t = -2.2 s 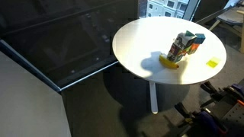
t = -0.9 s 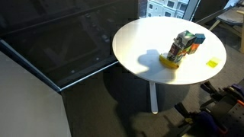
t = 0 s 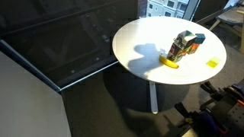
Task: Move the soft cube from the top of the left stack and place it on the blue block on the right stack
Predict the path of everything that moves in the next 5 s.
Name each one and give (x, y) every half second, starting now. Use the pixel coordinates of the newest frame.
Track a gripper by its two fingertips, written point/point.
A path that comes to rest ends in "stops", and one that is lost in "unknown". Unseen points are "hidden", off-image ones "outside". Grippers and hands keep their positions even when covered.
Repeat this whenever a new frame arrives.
gripper: outside outside/(196, 2) (204, 6)/(192, 11) (201, 17)/(191, 22) (200, 21)/(189, 27) (200, 21)/(189, 27) (197, 24)/(187, 29) (192, 30)/(182, 35) (192, 32)/(182, 37) (192, 39)/(183, 43) (189, 39)/(184, 42)

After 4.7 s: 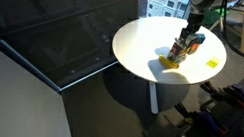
patterned soft cube: (188, 40) (189, 38) (191, 34) (199, 29) (206, 25) (210, 24) (210, 25) (209, 26) (208, 26) (208, 27) (207, 28)
gripper: (190, 39)/(183, 43) (189, 38)/(184, 41) (192, 35)/(188, 37) (200, 29)/(196, 31) (207, 25)/(203, 26) (211, 25)/(207, 26) (211, 27)/(207, 27) (210, 27)/(206, 27) (209, 27)/(205, 27) (207, 28)/(204, 28) (207, 29)/(203, 29)

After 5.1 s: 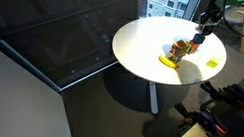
gripper: (207, 29)/(203, 29) (207, 30)/(203, 30) (207, 31)/(203, 31) (212, 29)/(200, 30) (213, 28)/(199, 30) (213, 26)/(199, 27) (213, 20)/(199, 21) (203, 14)/(190, 16) (201, 14)/(189, 18) (206, 10)/(193, 15) (211, 5)/(197, 10)

